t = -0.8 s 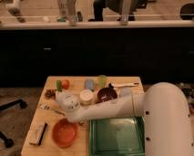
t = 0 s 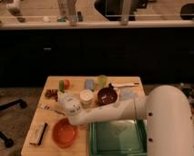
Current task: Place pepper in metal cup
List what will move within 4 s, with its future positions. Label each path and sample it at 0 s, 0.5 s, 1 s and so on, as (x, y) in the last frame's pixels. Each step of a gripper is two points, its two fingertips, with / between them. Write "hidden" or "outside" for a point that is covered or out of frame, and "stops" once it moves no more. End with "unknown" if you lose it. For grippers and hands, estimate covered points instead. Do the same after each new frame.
green pepper: (62, 86) (61, 87) (61, 87) (61, 87) (61, 87) (60, 87) (60, 87) (62, 88) (64, 90)
robot's right gripper: (62, 92)/(58, 93) (62, 93)/(57, 94) (62, 93)/(57, 94) (62, 93)/(57, 94) (61, 93)/(57, 94) (62, 93)/(57, 94) (68, 91)/(51, 96) stops

